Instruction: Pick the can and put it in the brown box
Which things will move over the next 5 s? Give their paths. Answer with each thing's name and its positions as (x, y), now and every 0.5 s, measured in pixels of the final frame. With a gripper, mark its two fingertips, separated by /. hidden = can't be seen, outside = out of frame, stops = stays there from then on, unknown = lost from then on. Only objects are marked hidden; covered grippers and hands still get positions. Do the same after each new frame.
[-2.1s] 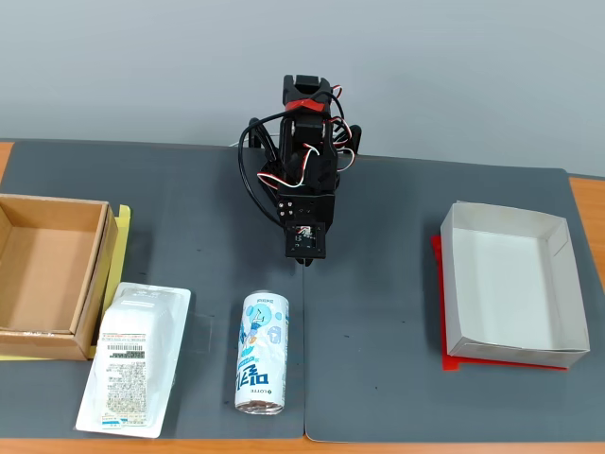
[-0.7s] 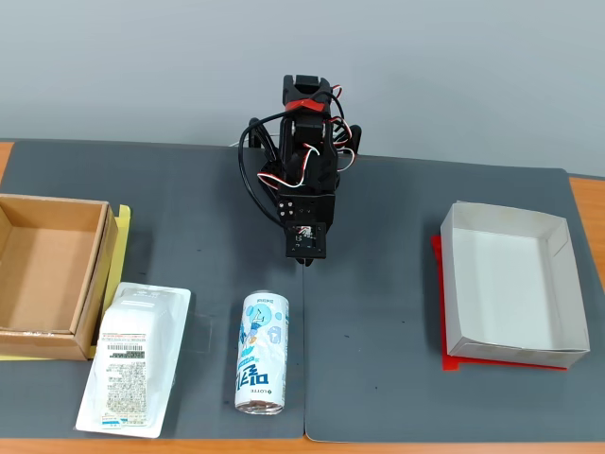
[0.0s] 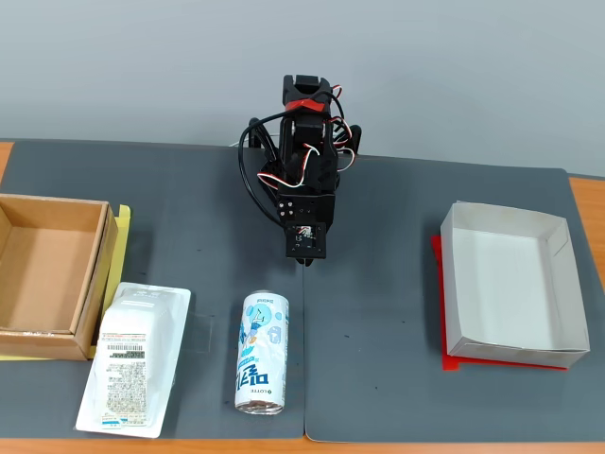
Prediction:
gripper: (304, 266)/(304, 266) (304, 266)/(304, 266) (306, 268)/(305, 268) (307, 272)/(307, 272) (288, 287)/(287, 287) (264, 307)/(264, 307) (268, 328)/(244, 324) (283, 349)/(230, 344) (292, 352)/(240, 350) (287, 356)/(237, 353) (285, 362)/(236, 359)

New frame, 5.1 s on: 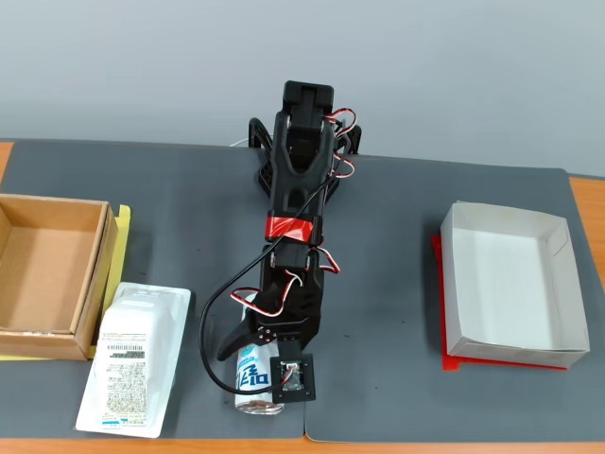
white and blue drink can: (262, 353) (268, 353) (270, 348) (182, 301) (93, 254) (25, 221) (40, 243) (56, 265) (62, 274) stops
gripper: (285, 362)/(237, 359) (282, 364)/(258, 362) (284, 359)/(259, 360) (185, 296)/(157, 292) (83, 231)/(57, 217) (12, 238)/outside (8, 260)/outside (10, 256)/outside (61, 250)/(37, 231) (121, 229)/(120, 229) (264, 240)/(263, 240)

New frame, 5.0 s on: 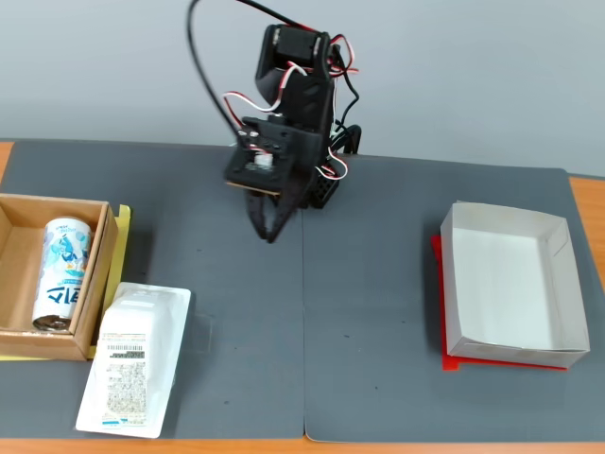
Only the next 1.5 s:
gripper: (264, 240)/(263, 240) (305, 250)/(305, 250) (310, 277)/(309, 277) (310, 284)/(310, 284)

